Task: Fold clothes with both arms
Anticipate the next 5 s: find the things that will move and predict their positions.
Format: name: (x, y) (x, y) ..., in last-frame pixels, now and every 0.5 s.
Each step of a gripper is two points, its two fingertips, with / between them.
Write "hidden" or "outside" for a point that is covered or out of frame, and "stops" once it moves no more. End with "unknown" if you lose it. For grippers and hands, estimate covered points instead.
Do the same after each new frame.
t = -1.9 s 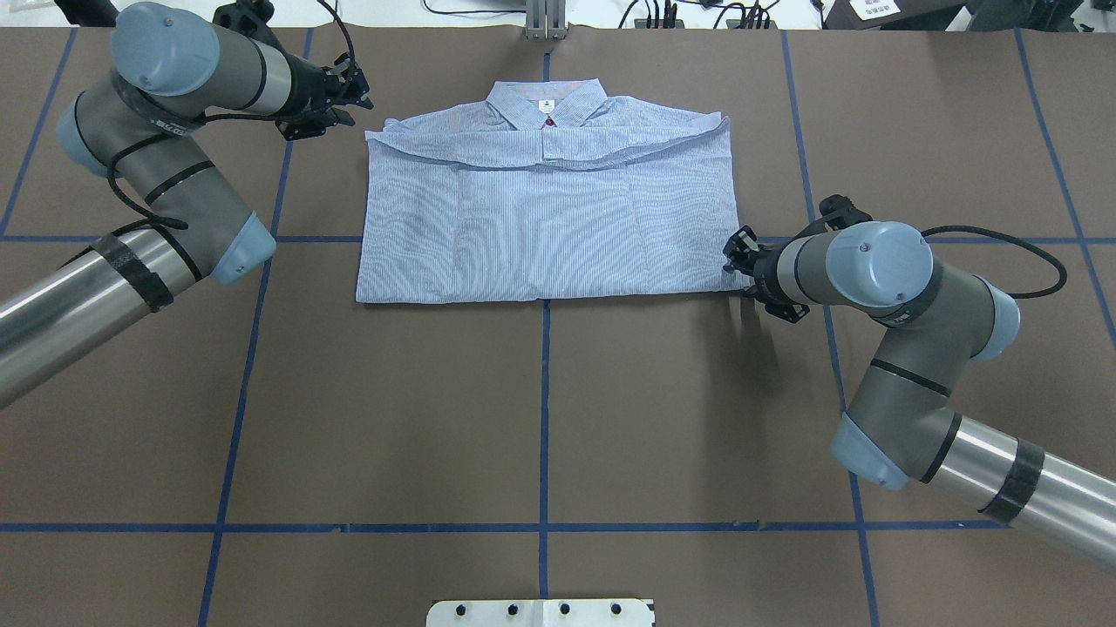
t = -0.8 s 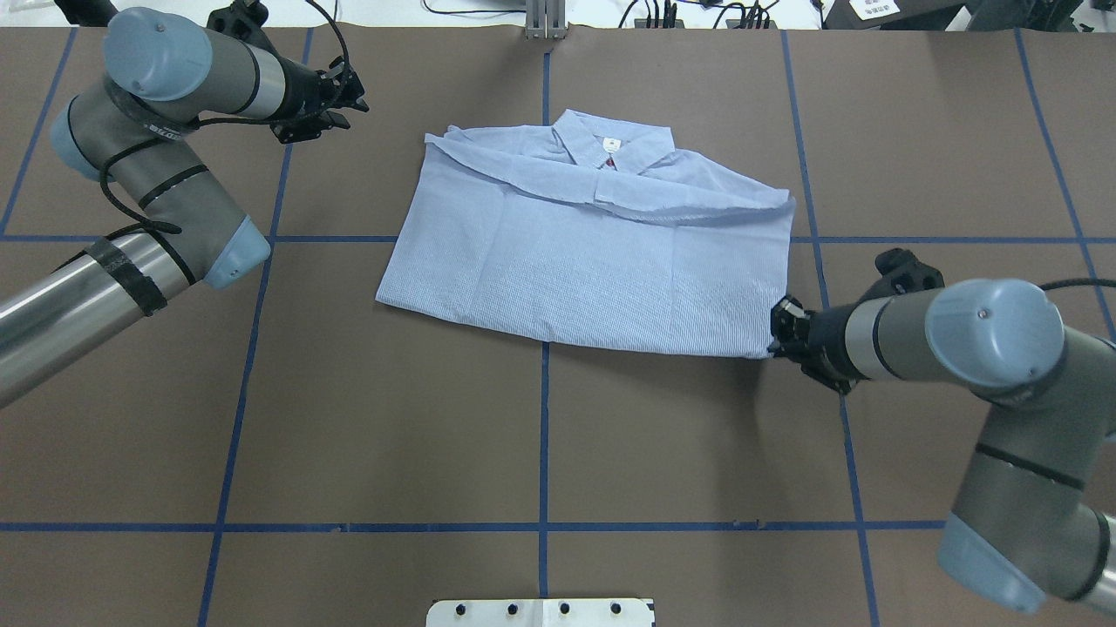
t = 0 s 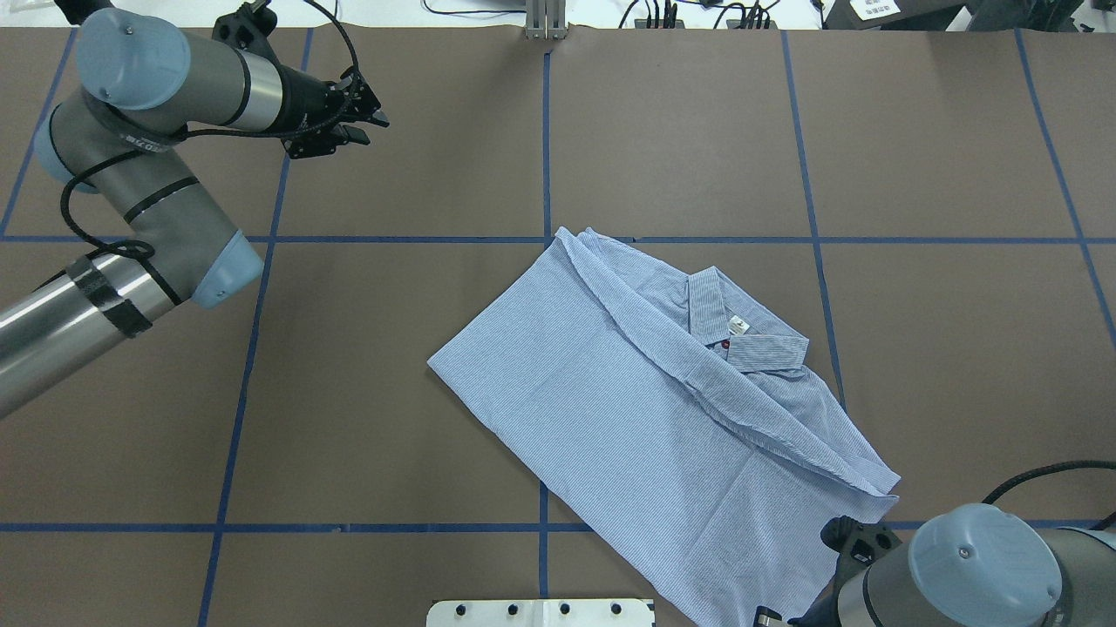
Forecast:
light blue striped shirt: (668, 430) (668, 430) (668, 430) (668, 430) (668, 430) (668, 430) (668, 430) (658, 418) (616, 375) (576, 328) (563, 307)
robot's left gripper: (367, 138)/(385, 121) (386, 231)/(407, 208) (404, 345)/(430, 319) (418, 373)/(445, 351) (425, 379)/(452, 359) (431, 381)/(457, 362) (446, 372)/(453, 367) (447, 360)/(447, 360) (446, 241)/(446, 241) (461, 138)/(461, 138) (460, 119)/(472, 111)
robot's right gripper: outside (728, 545)/(791, 590) (679, 370)/(733, 422) (680, 355)/(732, 407) (684, 354)/(737, 406) (686, 351)/(739, 403) (687, 350)/(740, 402) (687, 346)/(740, 400) (691, 349)/(744, 402) (691, 349)/(744, 402) (681, 331)/(732, 385)

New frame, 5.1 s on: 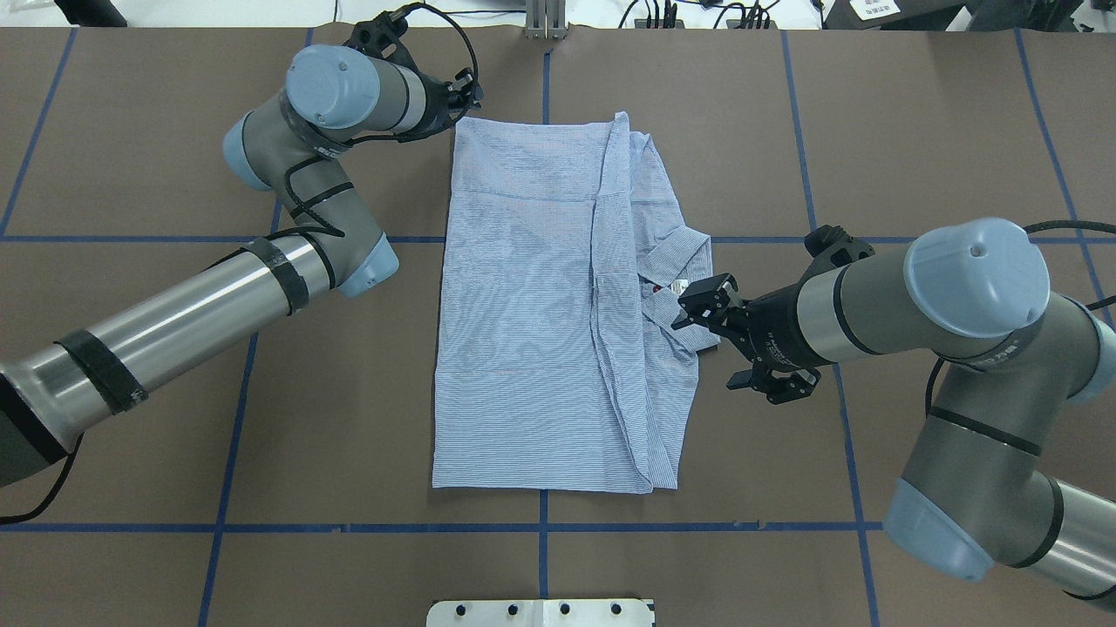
robot's left gripper: (456, 120)/(472, 109) (389, 134)/(418, 118) (338, 145)/(366, 130) (334, 147)/(362, 133) (333, 147)/(361, 133) (332, 147)/(360, 132) (326, 146)/(354, 132) (328, 143)/(356, 129) (325, 146)/(353, 131) stops
robot's right gripper: (677, 327)/(728, 381) (627, 371)/(688, 412) (619, 430)/(691, 430) (605, 430)/(669, 410) (618, 426)/(678, 402) (655, 397)/(714, 369) (711, 388)/(771, 357) (695, 378)/(760, 353) (652, 351)/(714, 330) (672, 338)/(731, 315) (725, 296)/(784, 267)

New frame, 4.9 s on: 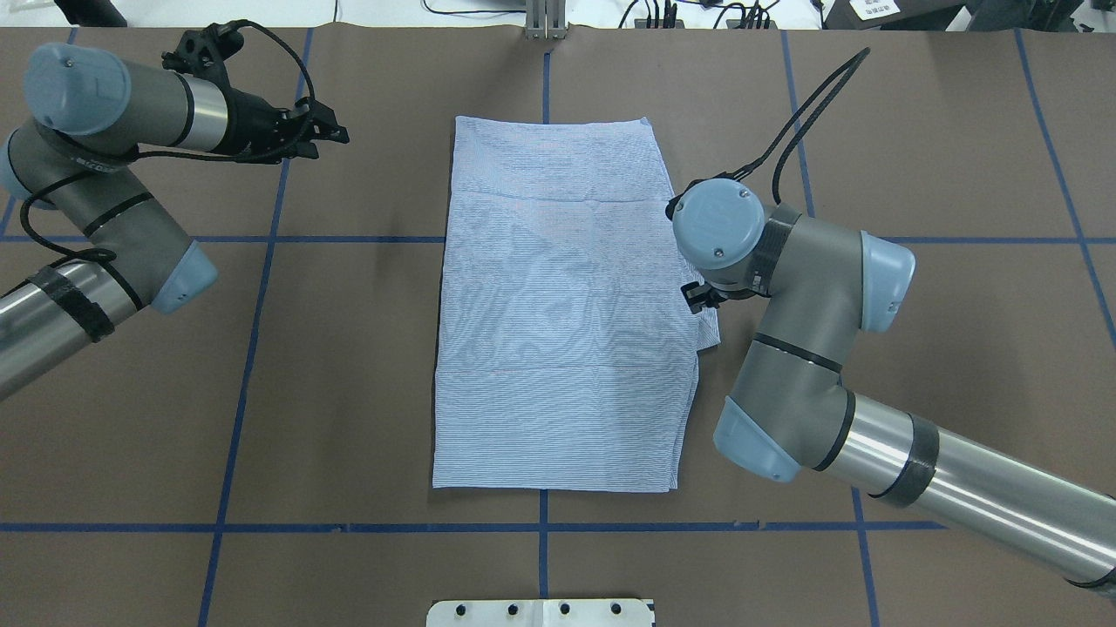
robot's right gripper: (720, 300)/(778, 272) (703, 306)/(771, 294) (626, 351)/(683, 390) (621, 380)/(660, 433) (631, 408)/(669, 462) (633, 425)/(671, 478) (639, 433)/(677, 484) (641, 442)/(671, 483) (646, 452)/(661, 472) (649, 457)/(651, 461) (652, 457)/(655, 460)

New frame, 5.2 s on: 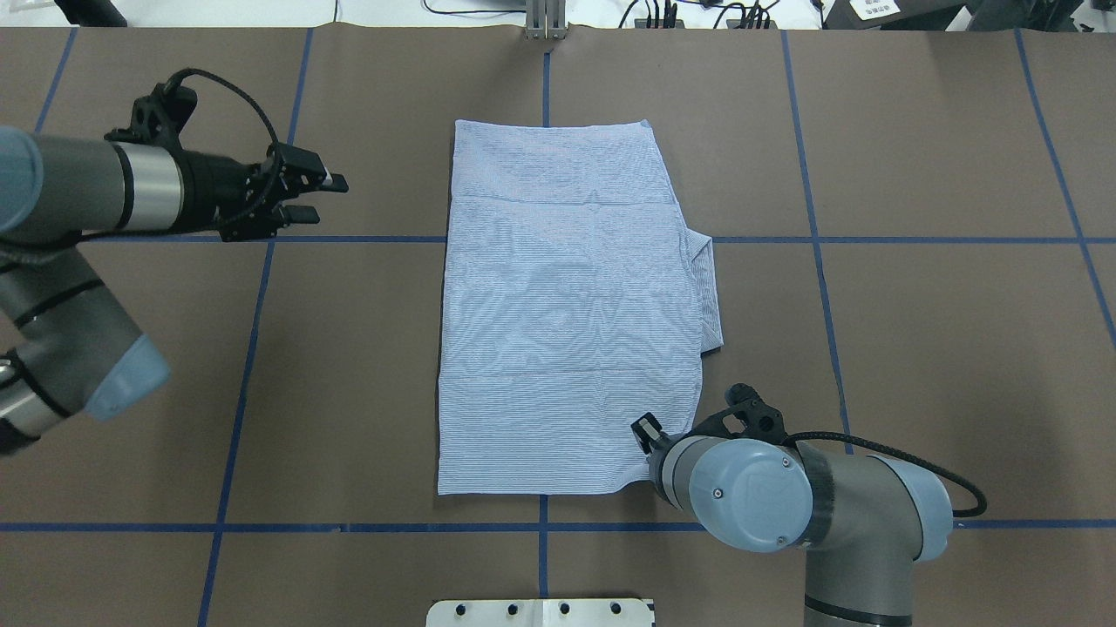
light blue striped shirt: (568, 312) (568, 312) (568, 312) (568, 312) (568, 312) (568, 312) (568, 312) (568, 314) (568, 329) (565, 363) (564, 329)
robot's left gripper: (321, 214)/(347, 186) (375, 361)/(400, 332) (398, 454)/(438, 417) (412, 488)/(450, 455) (432, 497)/(467, 468) (443, 499)/(471, 477) (452, 494)/(467, 483) (460, 485)/(460, 485) (457, 496)/(457, 496) (456, 506)/(456, 505) (455, 405)/(456, 404)
robot's right gripper: (655, 458)/(657, 461) (656, 459)/(659, 462) (657, 460)/(660, 463) (657, 460)/(660, 463) (657, 460)/(660, 463) (657, 460)/(659, 463) (657, 459)/(659, 463) (657, 459)/(660, 462) (662, 470)/(664, 473) (666, 494)/(668, 499) (683, 386)/(685, 391)

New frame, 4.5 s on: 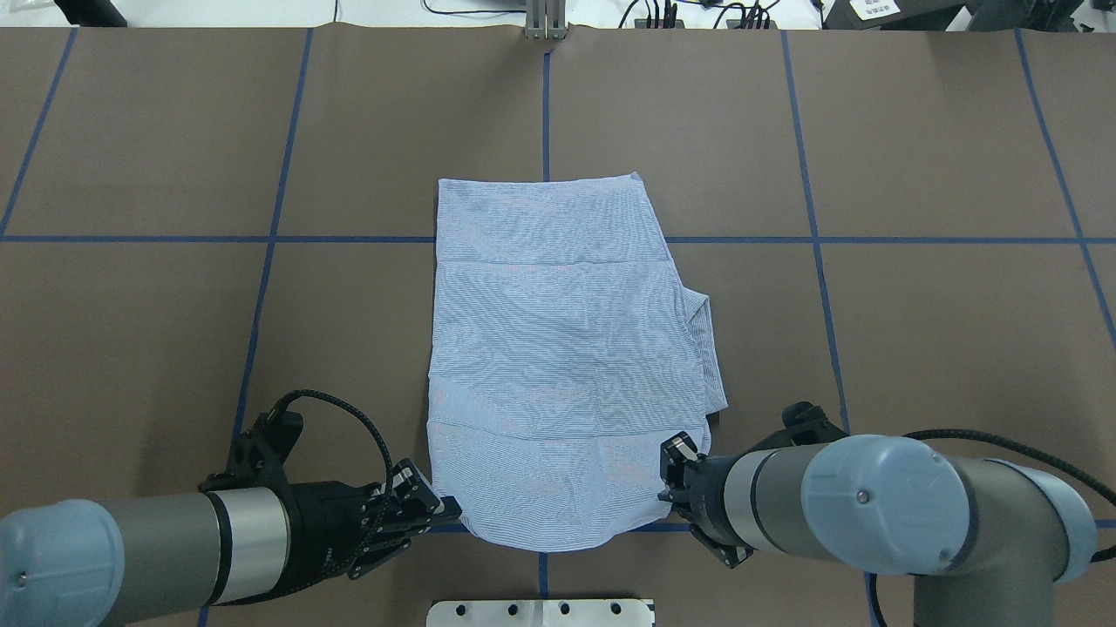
light blue striped shirt: (565, 364) (564, 329) (563, 295) (561, 282) (559, 268) (555, 248) (550, 227) (545, 214) (540, 208) stops
robot's left gripper: (456, 506)/(456, 505) (455, 402)/(456, 402) (450, 292)/(450, 291) (453, 233)/(453, 232) (455, 199)/(456, 198) (436, 185)/(436, 185) (433, 169)/(433, 168) (421, 153)/(422, 151) (395, 142)/(412, 111) (391, 144)/(410, 115) (322, 177)/(348, 157)
robot's right gripper: (666, 494)/(668, 498) (683, 384)/(685, 388) (665, 283)/(667, 287) (647, 229)/(648, 233) (626, 201)/(627, 204) (614, 177)/(616, 180) (604, 151)/(606, 154) (600, 124)/(605, 135) (599, 73)/(623, 120) (618, 93)/(649, 146) (678, 111)/(722, 154)

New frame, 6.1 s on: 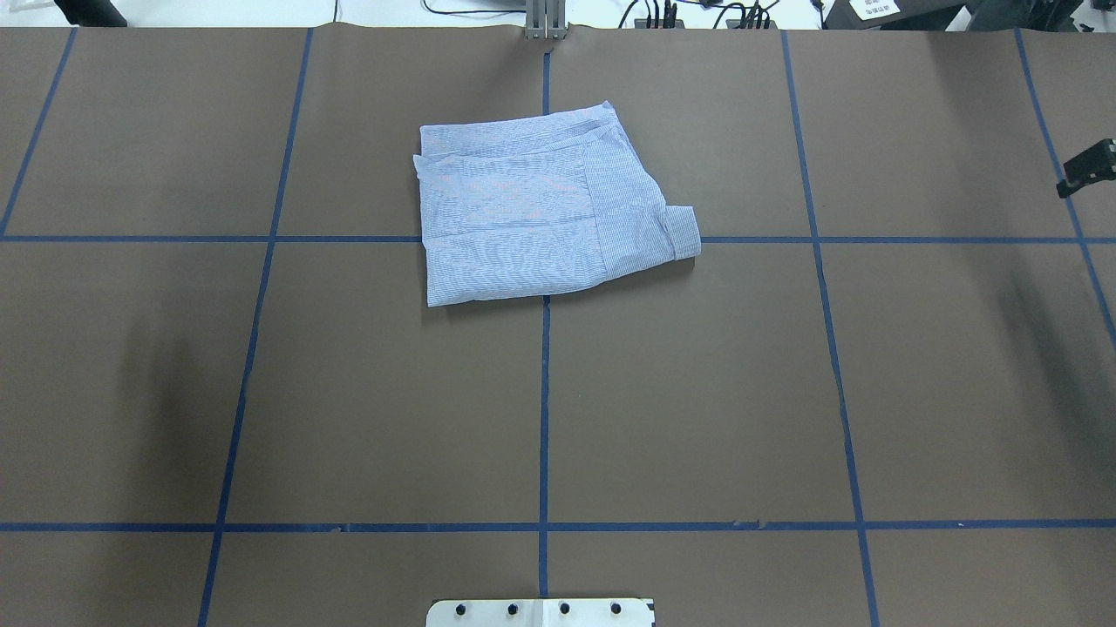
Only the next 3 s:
robot's right gripper: (1061, 193)/outside outside outside outside outside outside outside

